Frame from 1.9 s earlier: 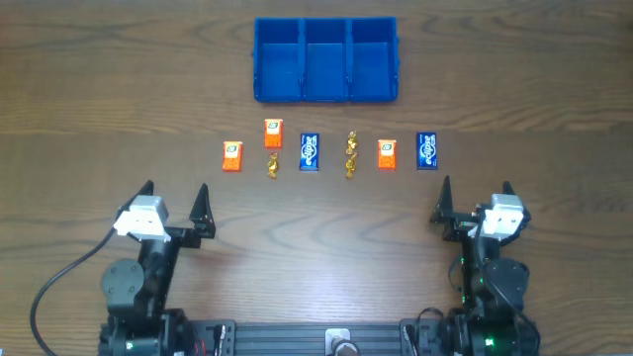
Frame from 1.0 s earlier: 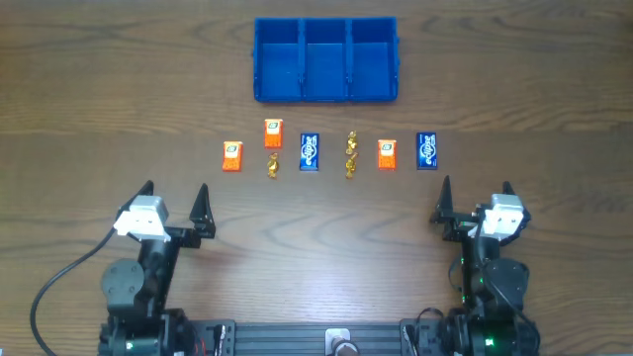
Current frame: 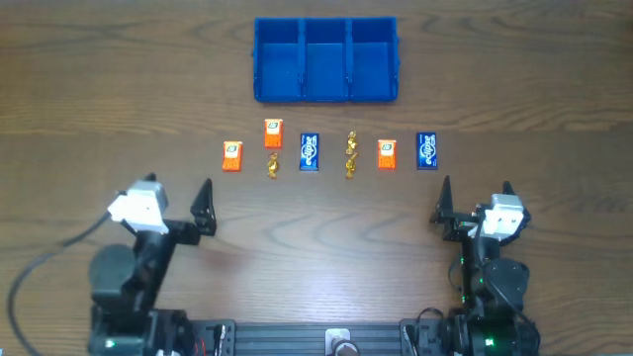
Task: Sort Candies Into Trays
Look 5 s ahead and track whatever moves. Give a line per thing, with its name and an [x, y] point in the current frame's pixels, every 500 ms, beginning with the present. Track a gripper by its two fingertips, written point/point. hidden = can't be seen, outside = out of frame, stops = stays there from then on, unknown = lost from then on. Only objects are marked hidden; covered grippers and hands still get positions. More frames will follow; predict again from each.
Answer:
orange Tic Tac box: [232, 156] [232, 156] [232, 156] [234, 156] [236, 150] hidden [277, 61] [278, 65] [279, 72] stops
robot's left gripper: [161, 166]/[215, 177] [204, 109]/[251, 113] [223, 144]/[263, 147] [218, 150]/[255, 152] [234, 148]/[246, 148] [259, 16]/[277, 16] [275, 30]/[291, 31] [259, 28]/[299, 29] [258, 126]/[292, 127] [267, 132]/[298, 133] [275, 131]/[289, 132]

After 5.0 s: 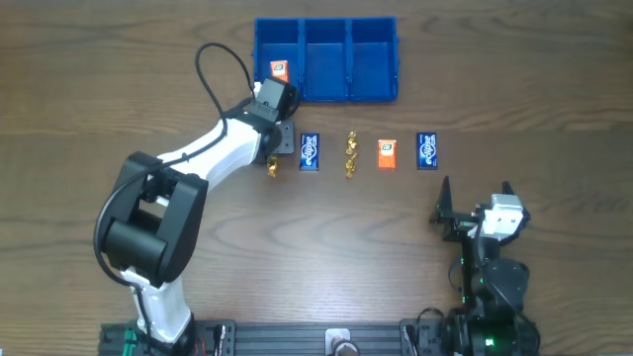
orange Tic Tac box: [387, 154] [387, 154] [387, 154] [387, 154] [387, 154] hidden hidden hidden hidden hidden [277, 79]
robot's left gripper: [275, 131]/[289, 132] [277, 16]/[296, 17] [275, 39]/[291, 39] [265, 41]/[306, 41] [385, 118]/[427, 122] [384, 150]/[418, 150] [390, 153]/[405, 153] [366, 61]/[384, 60] [273, 22]/[289, 21] [275, 45]/[291, 45] [264, 36]/[304, 36]

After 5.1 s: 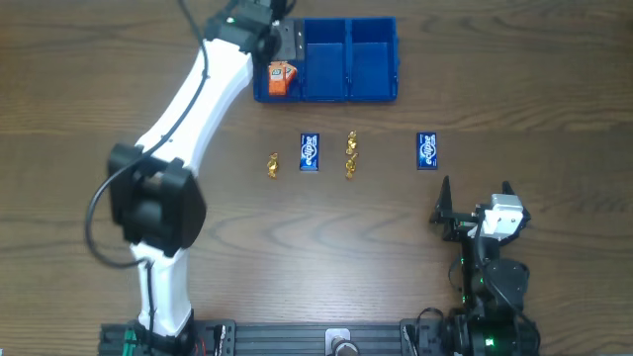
robot's left gripper: [260, 29]/[301, 29] outside [90, 113]/[151, 113] [129, 163]/[190, 168] [159, 175]/[212, 184] stops
robot's right gripper: [448, 178]/[503, 182] [448, 178]/[503, 182] [448, 178]/[502, 182] [448, 178]/[502, 182] [448, 178]/[502, 182] [448, 178]/[502, 182] [450, 176]/[504, 181] [452, 140]/[511, 142] [423, 133]/[471, 135] [407, 154]/[451, 156] [409, 157]/[448, 158]

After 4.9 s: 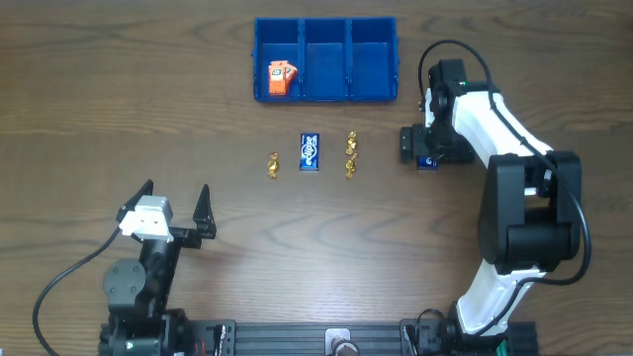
blue Eclipse gum pack: [426, 150] [426, 151] [425, 152] [365, 22] hidden [321, 71] hidden [321, 71] stops
robot's right gripper: [408, 157]/[449, 159] [413, 158]/[440, 158] [419, 160]/[433, 160] [362, 21]/[380, 18] [326, 51]/[341, 50] [317, 54]/[342, 54] [307, 59]/[357, 57] [294, 153]/[339, 152] [292, 161]/[335, 161] [298, 159]/[325, 160] [314, 146]/[328, 147]

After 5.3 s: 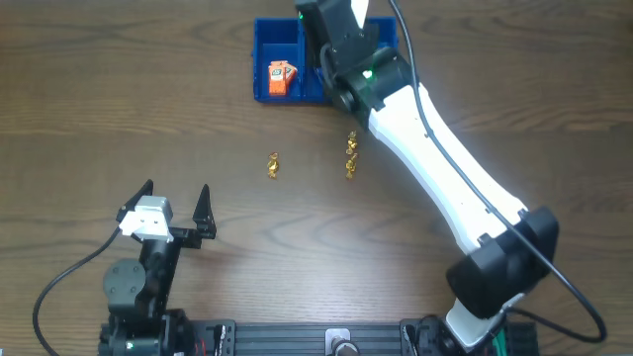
gold-wrapped candy: [273, 165] [273, 165] [273, 165] [273, 165] [273, 165] [273, 165] [273, 165] hidden hidden [358, 84] [358, 84]
robot's right gripper: [327, 27]/[344, 28] [321, 48]/[335, 47] [289, 35]/[339, 29] [254, 154]/[298, 148] [258, 160]/[300, 161] [268, 167]/[287, 167] [274, 166]/[280, 166] [379, 15]/[386, 16] [376, 36]/[383, 36] [351, 44]/[399, 45] [330, 138]/[377, 138]

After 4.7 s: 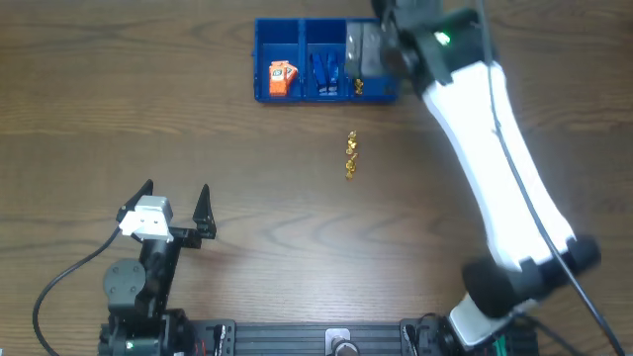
gold-wrapped candy: [351, 166] hidden hidden hidden hidden hidden hidden hidden hidden [378, 90] [378, 90]
robot's right gripper: [359, 54]/[418, 57] [331, 159]/[376, 161] [332, 165]/[374, 170] [346, 165]/[361, 167] [352, 167]/[358, 168] [386, 15]/[394, 15] [374, 40]/[381, 40] [358, 47]/[407, 45] [335, 142]/[381, 144] [339, 140]/[381, 146] [338, 142]/[375, 146]

